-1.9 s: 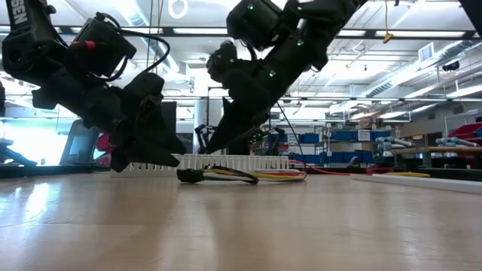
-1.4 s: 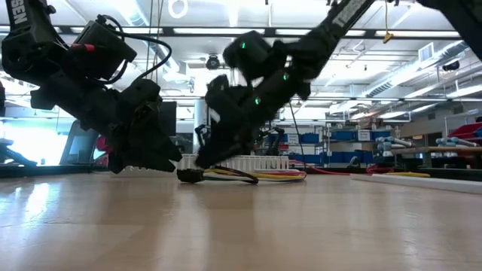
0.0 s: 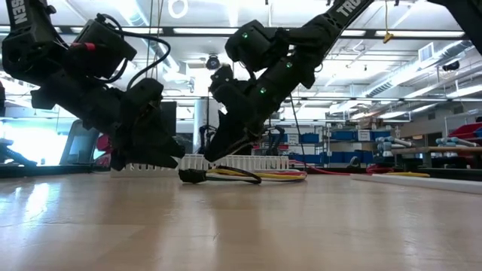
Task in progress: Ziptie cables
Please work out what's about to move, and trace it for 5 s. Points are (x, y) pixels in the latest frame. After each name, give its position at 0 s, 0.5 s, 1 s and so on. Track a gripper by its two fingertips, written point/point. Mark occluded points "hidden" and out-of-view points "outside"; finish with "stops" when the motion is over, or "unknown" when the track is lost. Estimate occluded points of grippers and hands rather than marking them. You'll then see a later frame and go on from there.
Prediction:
multicolored wire bundle with black connector: (241, 175) (242, 176) (243, 176) (242, 176) (242, 176) (242, 176) (246, 176) (243, 176) (256, 175) (281, 176) (295, 176)
black zip tie: (295, 120) (295, 121) (296, 120) (294, 118) (291, 117) (289, 117) (291, 120) (288, 119) (296, 121) (305, 121) (305, 118)
robot's left gripper: (177, 166)/(184, 156) (178, 165)/(185, 155) (180, 162)/(186, 152) (179, 163)/(186, 153) (166, 178)/(173, 170) (166, 178)/(173, 171) (166, 178)/(173, 171) (167, 177)/(174, 170) (189, 146)/(194, 134) (212, 138)/(217, 122) (265, 119)/(273, 105)
robot's right gripper: (205, 158)/(208, 159) (206, 175)/(209, 175) (209, 151)/(209, 151) (224, 142)/(224, 142) (216, 168)/(216, 167) (210, 168)/(215, 167) (213, 181)/(220, 178) (217, 160)/(217, 160) (228, 162)/(228, 162) (259, 142)/(259, 142) (270, 147)/(270, 147)

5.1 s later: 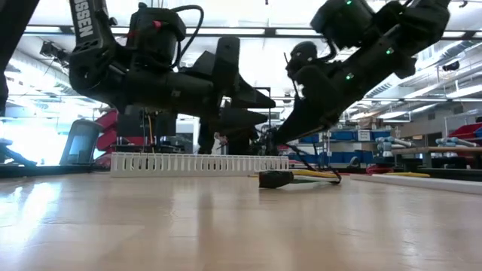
multicolored wire bundle with black connector: (297, 176) (295, 176) (306, 176) (311, 176) (312, 176) (309, 176) (307, 176) stops
robot's left gripper: (267, 118)/(275, 104) (279, 107)/(287, 94) (304, 118)/(311, 107) (307, 117)/(307, 117) (284, 112)/(285, 111) (281, 118)/(281, 117) (285, 120)/(289, 108) (299, 105)/(303, 92) (293, 138)/(299, 130) (290, 124)/(297, 115) (296, 116)/(302, 107)
robot's right gripper: (272, 141)/(272, 141) (292, 125)/(292, 125) (297, 130)/(297, 130) (298, 130)/(298, 130) (299, 126)/(299, 126) (298, 125)/(298, 125) stops

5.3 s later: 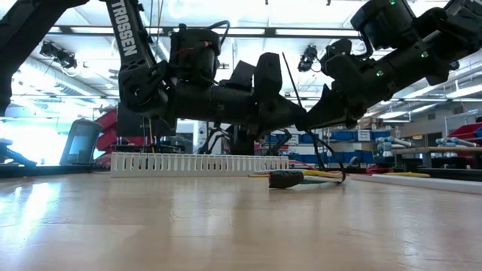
multicolored wire bundle with black connector: (304, 176) (305, 176) (314, 177) (316, 177) (320, 178) (327, 176) stops
black zip tie: (304, 116) (304, 116) (307, 116) (307, 115) (307, 115) (314, 114) (318, 114) stops
robot's left gripper: (301, 119)/(306, 113) (303, 120)/(303, 120) (302, 125)/(302, 125) (302, 124)/(302, 124) (292, 125)/(292, 125) (272, 128)/(272, 128) (257, 128)/(257, 128) (272, 116)/(274, 109) (273, 88)/(275, 76) (308, 74)/(310, 62) (323, 113)/(333, 107)
robot's right gripper: (296, 125)/(296, 125) (299, 131)/(300, 131) (306, 141)/(308, 143) (313, 148)/(313, 148) (343, 171)/(343, 171) (366, 181)/(366, 181) (375, 184)/(375, 184) (355, 173)/(355, 171) (329, 117)/(330, 117) (353, 109)/(354, 109) (359, 115)/(358, 115)

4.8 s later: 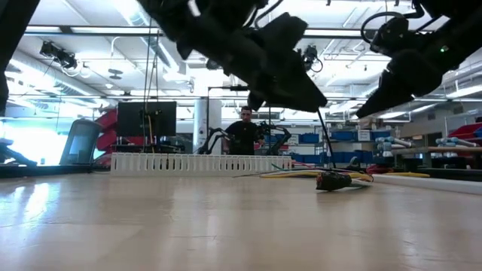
multicolored wire bundle with black connector: (325, 177) (325, 177) (313, 175) (306, 133) (280, 104) (297, 95) (311, 86) (272, 125) (247, 143) (222, 154) (227, 157)
black zip tie: (319, 114) (319, 114) (319, 116) (317, 124) (284, 110) (295, 90) (303, 91) (270, 123) (254, 128) (231, 132) (238, 132)
white slotted cable duct: (200, 165) (200, 165) (200, 165) (200, 165) (200, 165) (202, 163) (208, 165) (204, 165) (194, 165) (160, 165) (175, 166)
robot's left gripper: (317, 109)/(325, 103) (334, 133)/(349, 129) (325, 184)/(334, 187) (270, 92)/(271, 94) (256, 46)/(256, 47) (273, 43)/(273, 44) (291, 34)/(292, 35) (256, 104)/(256, 104) (221, 123)/(221, 123) (185, 143)/(184, 143) (198, 153)/(197, 154)
robot's right gripper: (357, 113)/(357, 113) (372, 122)/(370, 123) (382, 122)/(379, 124) (372, 120)/(370, 121) (365, 121)/(364, 121) (358, 121)/(359, 120) (359, 121)/(360, 120) (358, 120)/(359, 119) (358, 120)/(359, 119) (351, 115)/(353, 115) (329, 113)/(329, 113)

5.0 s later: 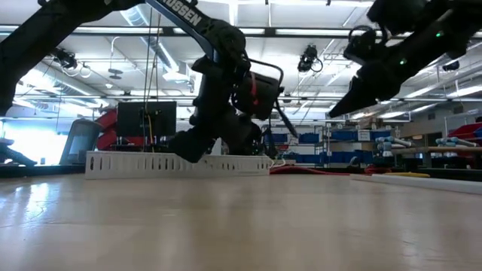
multicolored wire bundle with black connector: (227, 157) (235, 158) (236, 159) (235, 160) (240, 160) (234, 158) (229, 158) (226, 160) stops
black zip tie: (238, 132) (244, 132) (245, 132) (245, 132) (248, 132) (243, 130) (231, 129) (224, 128) (217, 129) (210, 132) (210, 132)
white slotted cable duct: (175, 166) (184, 166) (182, 166) (181, 166) (188, 166) (202, 161) (221, 160) (232, 161) stops
robot's left gripper: (198, 153)/(197, 154) (218, 154)/(217, 155) (220, 154)/(219, 155) (219, 155)/(219, 156) (221, 155)/(220, 156) (204, 147)/(203, 148) (179, 138)/(178, 139) (165, 144)/(165, 145) (157, 162)/(156, 162) (163, 170)/(163, 170) (182, 172)/(181, 172)
robot's right gripper: (329, 113)/(329, 113) (323, 128)/(321, 130) (289, 151)/(287, 151) (278, 154)/(275, 151) (290, 163)/(286, 160) (300, 169)/(300, 169) (313, 158)/(313, 158) (324, 162)/(324, 162) (324, 161)/(324, 161) (322, 152)/(322, 152) (322, 150)/(322, 150)

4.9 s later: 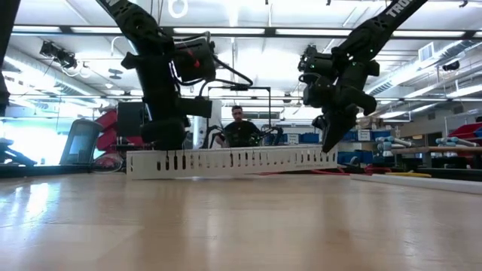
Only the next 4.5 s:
multicolored wire bundle with black connector: (226, 162) (223, 162) (222, 162) (223, 162) (223, 161) (222, 157) (222, 159) (221, 162) (217, 164) (214, 166)
white slotted cable duct: (231, 162) (230, 162) (230, 162) (232, 162) (232, 161) (230, 157) (230, 159) (229, 161) (226, 163) (222, 165)
robot's left gripper: (183, 171)/(182, 172) (156, 172)/(155, 173) (163, 166)/(163, 167) (151, 168)/(150, 170) (161, 166)/(160, 169) (159, 156)/(157, 158) (157, 158)/(157, 158) (166, 156)/(167, 157) (214, 118)/(216, 115) (239, 109)/(242, 105)
robot's right gripper: (322, 150)/(322, 150) (322, 150)/(322, 150) (322, 150)/(322, 150) (322, 150)/(322, 150) (323, 151)/(323, 151) (322, 150)/(322, 150) (321, 150)/(321, 150) (319, 149)/(319, 149) (319, 148)/(319, 148) (309, 149)/(309, 149)

